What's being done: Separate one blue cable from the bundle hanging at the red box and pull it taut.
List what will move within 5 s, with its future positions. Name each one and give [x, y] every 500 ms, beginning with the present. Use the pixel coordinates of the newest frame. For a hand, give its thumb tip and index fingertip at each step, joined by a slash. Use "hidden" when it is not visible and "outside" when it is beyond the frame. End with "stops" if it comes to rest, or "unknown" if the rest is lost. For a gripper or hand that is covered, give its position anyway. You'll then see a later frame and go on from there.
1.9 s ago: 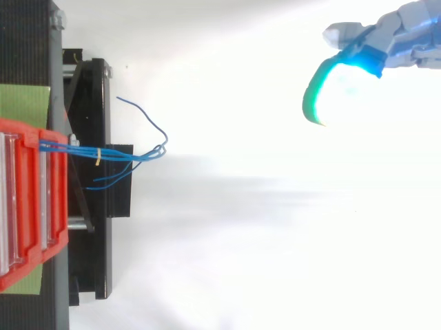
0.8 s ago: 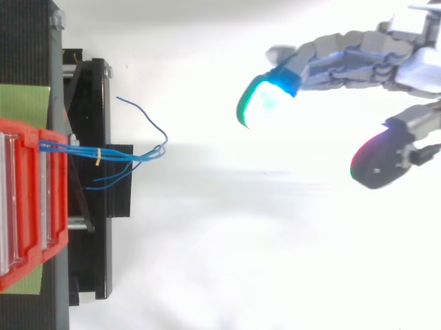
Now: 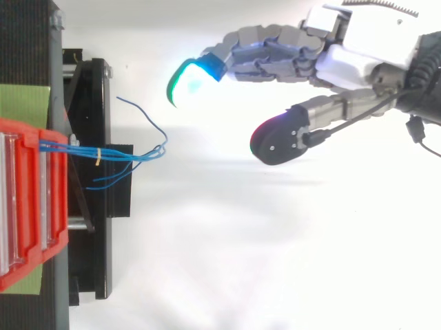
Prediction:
blue cable: [130, 151] [130, 151] [130, 151] [129, 154] [128, 157] [128, 159] [128, 159] [129, 159] [130, 161] [134, 170] [136, 175]
blue cable bundle with yellow tie: [117, 157] [117, 157] [117, 157] [117, 158] [117, 160] [117, 161] [117, 161] [118, 162] [119, 164] [122, 172] [124, 176]
robot hand: [252, 147]/[181, 106] [214, 163]/[148, 123] [179, 180]/[127, 144] [174, 190]/[121, 155] [169, 199]/[115, 165] [164, 197]/[112, 171] [159, 187]/[114, 168] [154, 182]/[117, 168] [150, 186]/[114, 174] [149, 198]/[115, 186] [146, 195]/[120, 192]

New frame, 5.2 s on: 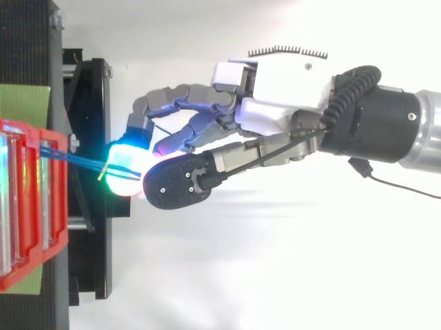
blue cable: [136, 174] [140, 178] [143, 183] [146, 186] [146, 187] [146, 188] [148, 188] [154, 190] [157, 190] stops
blue cable bundle with yellow tie: [124, 175] [127, 181] [130, 187] [132, 191] [132, 192] [132, 192] [133, 196] [137, 199] [138, 200] [141, 202] [141, 204]
robot hand: [143, 188]/[121, 192] [152, 201]/[125, 197] [160, 213]/[129, 203] [166, 223]/[133, 207] [165, 222]/[137, 209] [164, 220]/[141, 210] [165, 222]/[146, 212] [168, 224]/[149, 212] [171, 228]/[150, 212] [180, 239]/[152, 212] [173, 226]/[154, 215]

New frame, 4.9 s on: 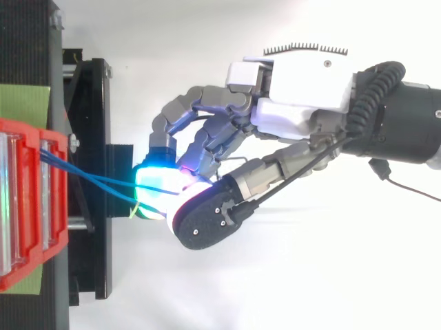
blue cable: [157, 189] [157, 185] [158, 177] [158, 168] [158, 160] [158, 156] [157, 155] [157, 155] [157, 155] [156, 157] [155, 161]
blue cable bundle with yellow tie: [141, 204] [142, 203] [145, 196] [147, 189] [147, 186] [146, 184] [147, 184] [147, 184] [147, 182] [145, 184] [139, 182]
robot hand: [172, 226]/[154, 215] [175, 226]/[156, 215] [187, 224]/[166, 209] [195, 208]/[177, 199] [192, 194]/[178, 190] [188, 187]/[177, 187] [178, 168]/[179, 186] [177, 165]/[180, 186] [182, 165]/[182, 184] [185, 168]/[179, 186] [186, 176]/[178, 190]

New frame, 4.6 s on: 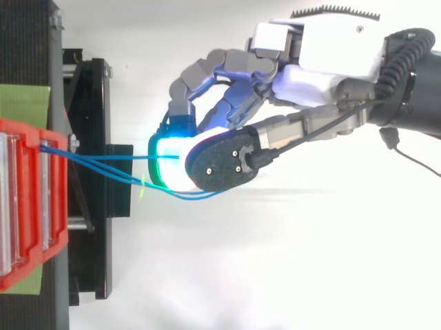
blue cable: [156, 157] [155, 162] [154, 167] stops
blue cable bundle with yellow tie: [145, 184] [137, 181] [130, 178] [127, 177] [128, 177] [131, 176] stops
robot hand: [185, 169]/[178, 186] [187, 177]/[178, 191] [187, 185]/[179, 195] stops

